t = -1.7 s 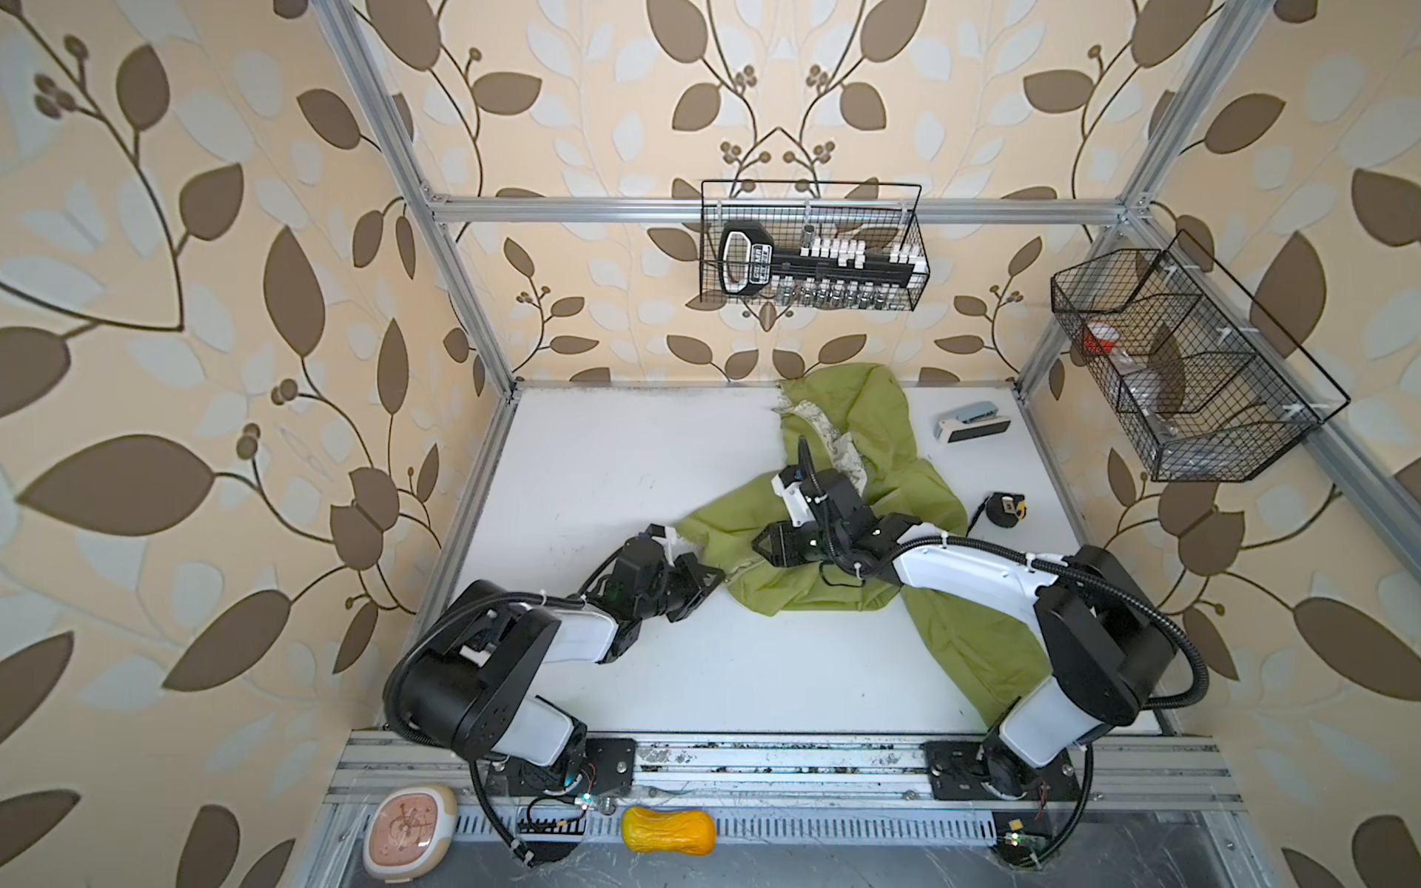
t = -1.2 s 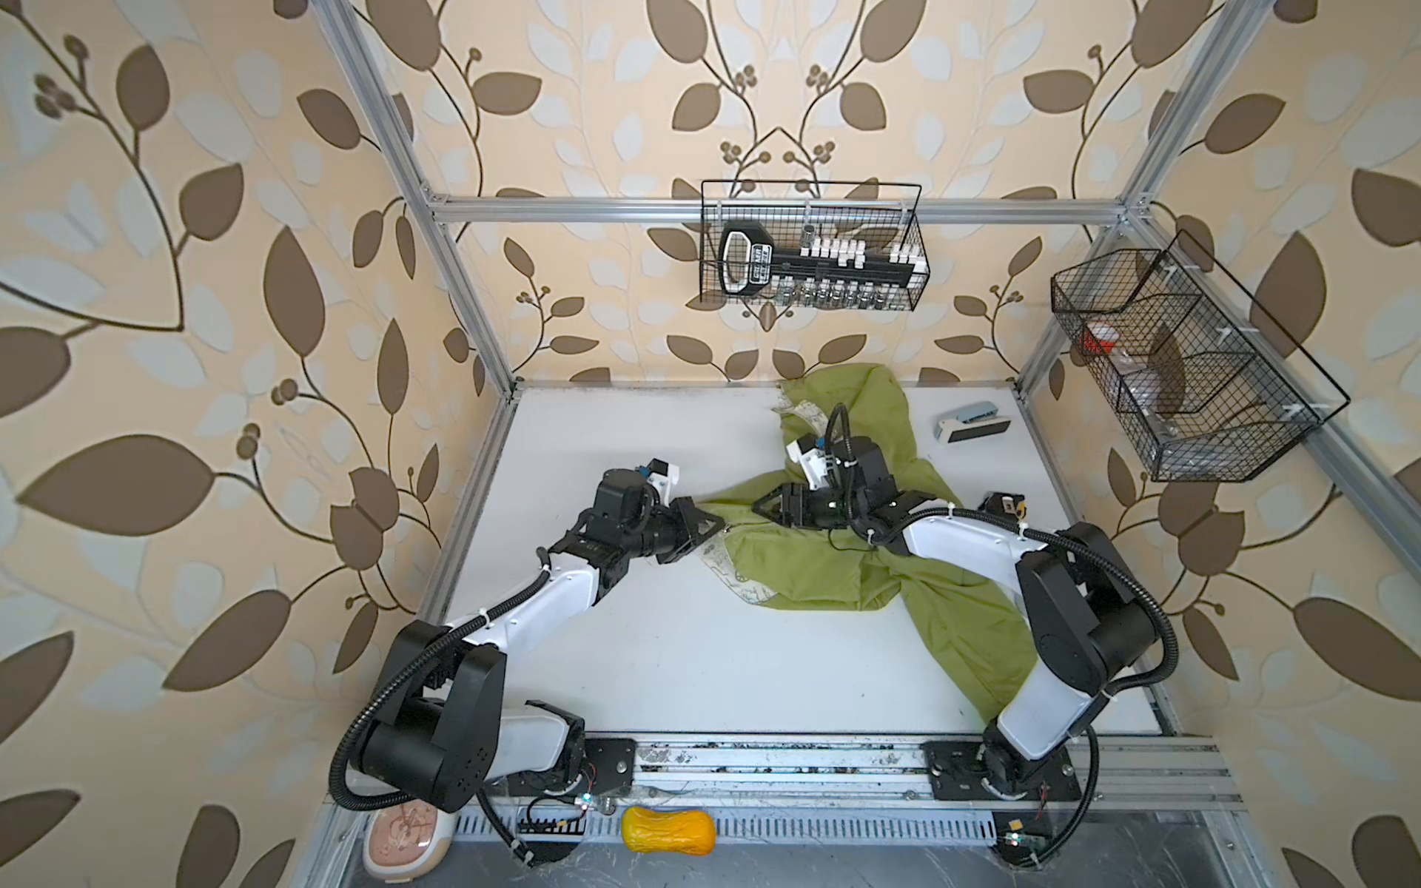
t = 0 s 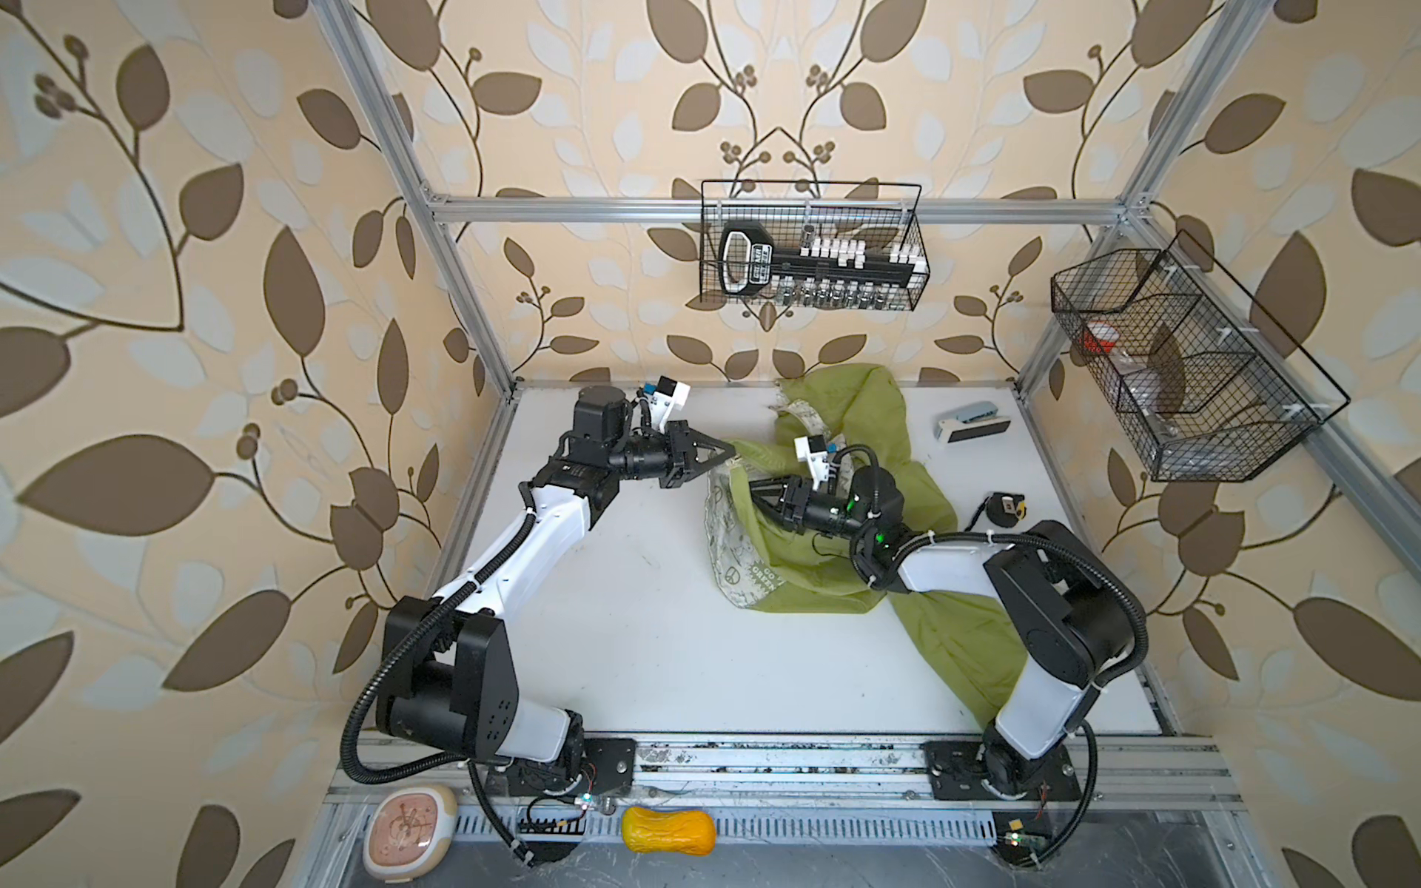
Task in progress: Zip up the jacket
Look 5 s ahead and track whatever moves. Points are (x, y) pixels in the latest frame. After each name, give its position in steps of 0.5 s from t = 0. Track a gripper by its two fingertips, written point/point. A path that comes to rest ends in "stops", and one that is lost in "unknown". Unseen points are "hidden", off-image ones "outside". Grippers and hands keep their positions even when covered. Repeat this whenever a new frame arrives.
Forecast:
left gripper: (735, 448)/(735, 453) (739, 458)/(739, 462) (753, 463)/(753, 467) (761, 461)/(761, 465) stops
right gripper: (748, 482)/(753, 499) (769, 471)/(762, 490) (766, 464)/(764, 482) (771, 456)/(767, 474) (772, 452)/(769, 467) (773, 447)/(771, 462) (788, 448)/(773, 464) (782, 455)/(773, 471) (768, 451)/(770, 464) (782, 448)/(774, 463) (795, 446)/(777, 462)

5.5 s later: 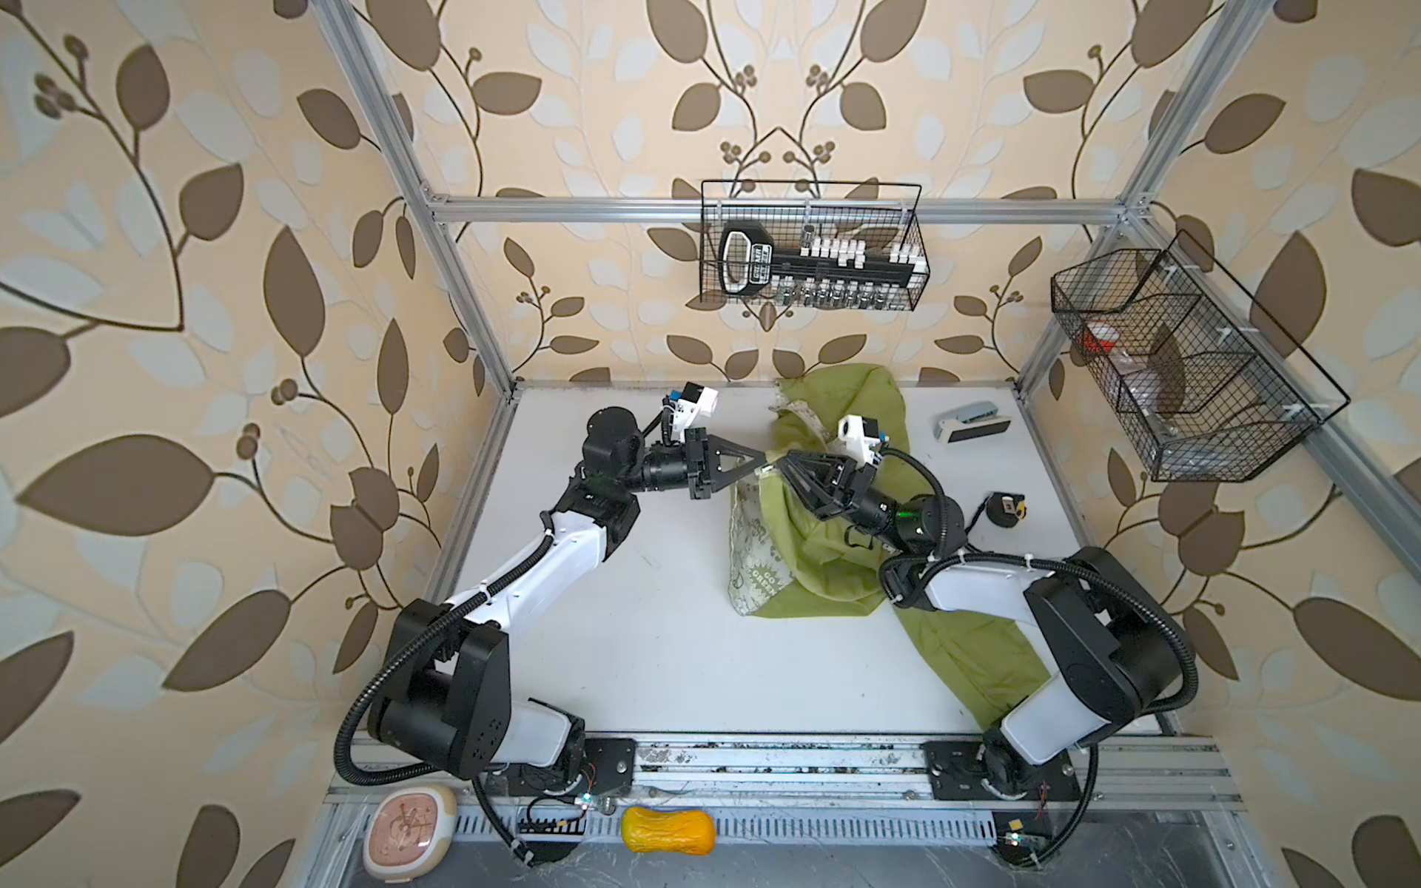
green jacket: (879, 526) (878, 528) (873, 528) (869, 528) (868, 528) (868, 528) (868, 528) (850, 522) (806, 514) (789, 514) (793, 519)
left gripper: (768, 455)/(768, 460) (758, 467)/(758, 472) (736, 486)/(735, 491) (709, 506)/(707, 510) (696, 513)/(693, 517) (700, 508)/(698, 512) (712, 482)/(710, 486) (712, 463)/(710, 468) (705, 450)/(702, 454) (708, 453)/(706, 457) (728, 479)/(726, 484)
right gripper: (788, 451)/(777, 464) (784, 475)/(774, 490) (768, 505)/(764, 516) (745, 552)/(741, 563) (711, 574)/(727, 604) (727, 548)/(742, 574) (781, 527)/(786, 539) (781, 561)/(788, 576) (710, 530)/(720, 544) (730, 528)/(739, 543) (748, 514)/(753, 526)

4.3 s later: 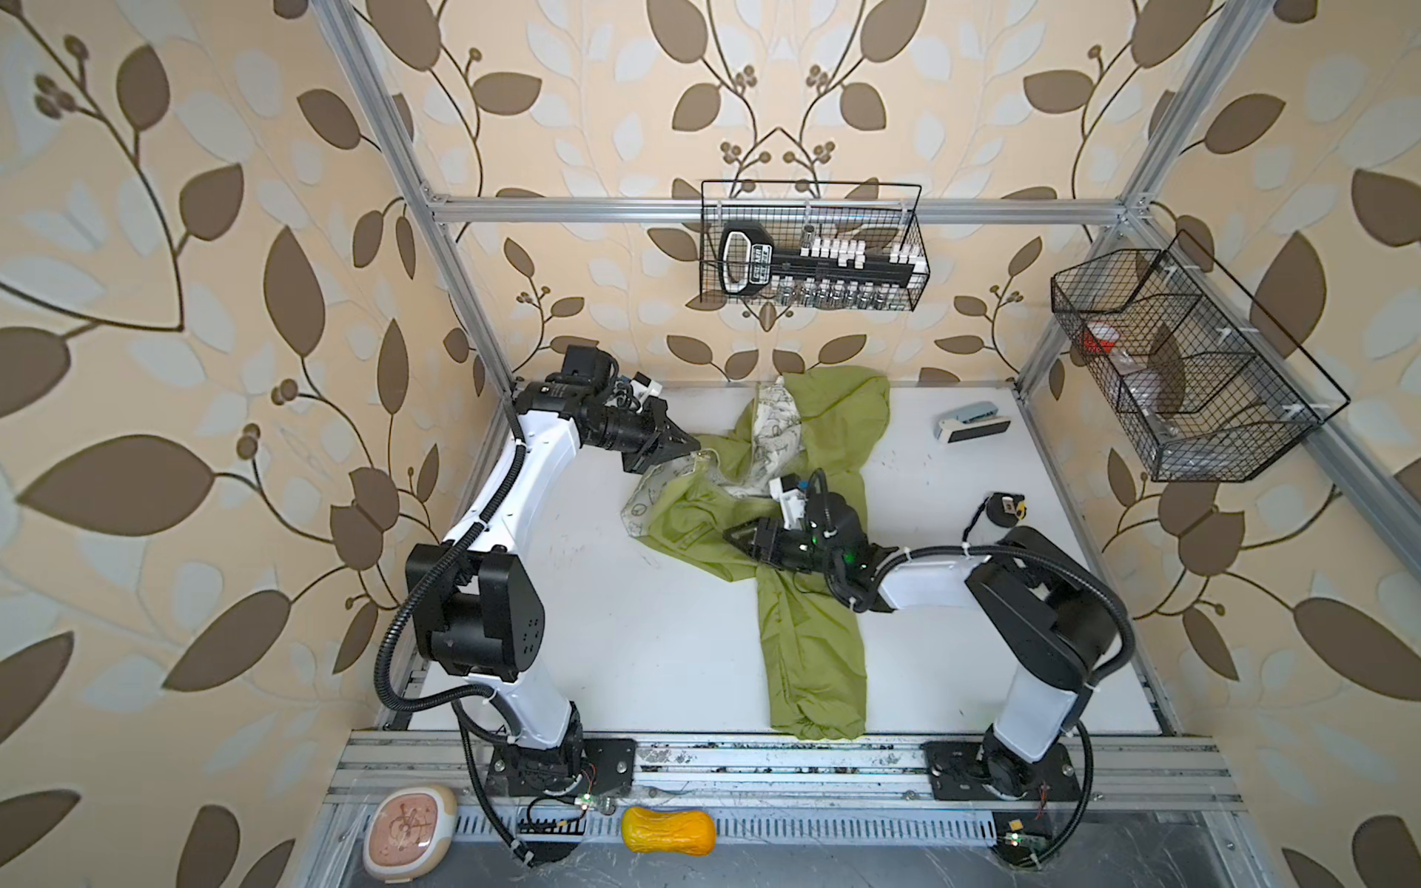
left gripper: (702, 444)/(699, 448) (722, 471)/(719, 475) (742, 497)/(739, 502) (742, 503)/(739, 507) (749, 502)/(747, 507) (753, 492)/(751, 496) (756, 480)/(754, 484) (757, 482)/(755, 486) (759, 482)/(756, 486) (760, 481)/(758, 485) (757, 497)/(755, 502)
right gripper: (724, 533)/(735, 548) (742, 518)/(748, 532) (759, 504)/(762, 515) (750, 501)/(745, 515) (756, 499)/(751, 527) (761, 499)/(756, 529) (765, 498)/(761, 527) (762, 491)/(762, 515) (763, 489)/(763, 509) (765, 487)/(765, 503) (762, 498)/(762, 514)

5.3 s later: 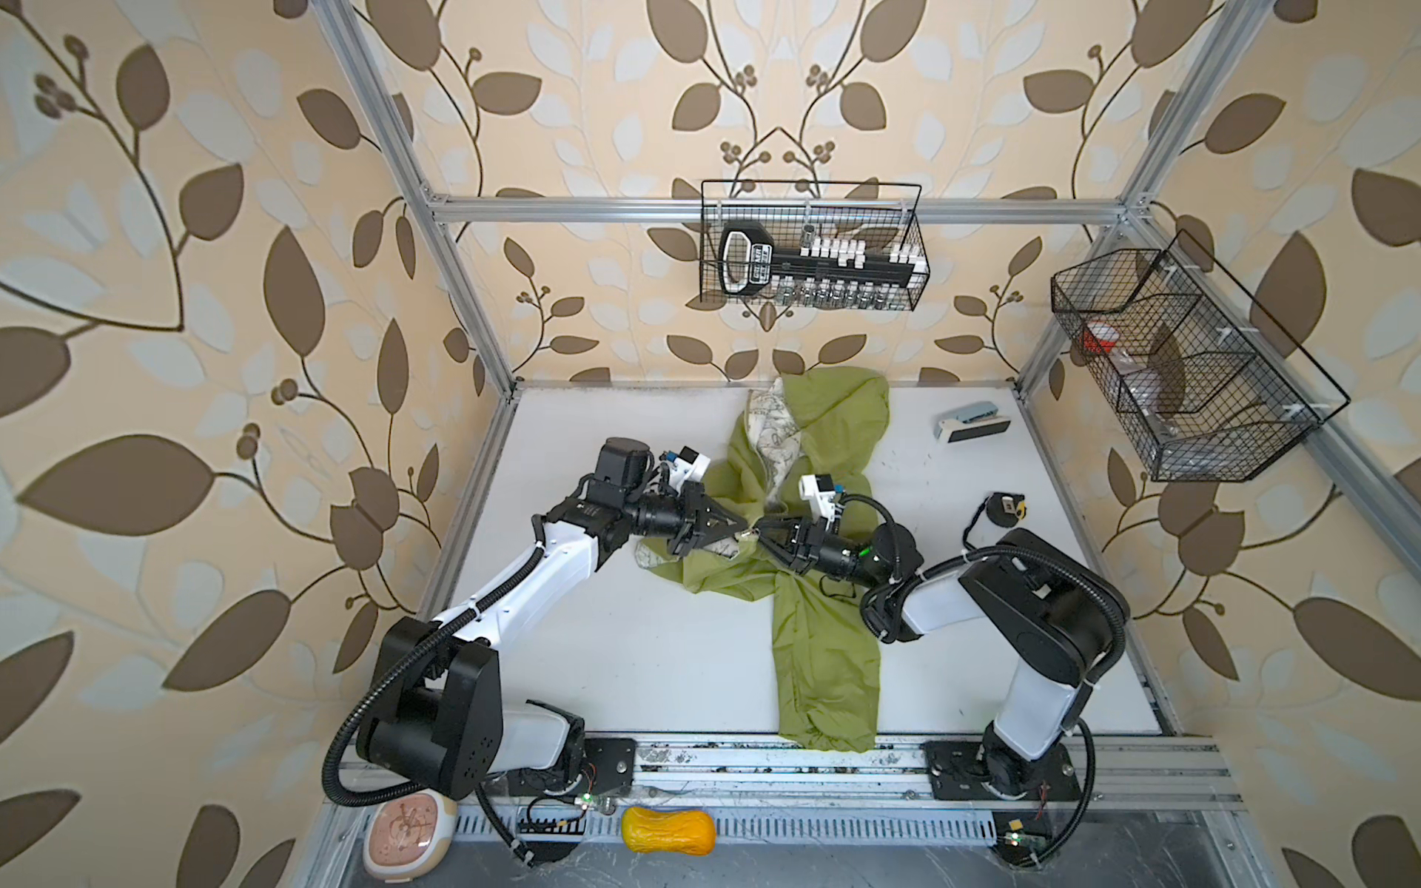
left gripper: (750, 524)/(748, 528) (733, 556)/(731, 560) (716, 588)/(714, 592) (699, 619)/(697, 624) (703, 614)/(701, 620) (707, 616)/(693, 635) (710, 620)/(698, 635) (713, 624)/(708, 630) (706, 595)/(704, 599) (719, 554)/(717, 559) (734, 535)/(732, 539)
right gripper: (755, 519)/(755, 535) (744, 551)/(744, 563) (733, 582)/(733, 591) (722, 613)/(722, 619) (720, 611)/(720, 619) (721, 609)/(721, 618) (723, 605)/(723, 614) (724, 602)/(724, 610) (770, 524)/(770, 533) (787, 510)/(787, 519) (773, 503)/(773, 512)

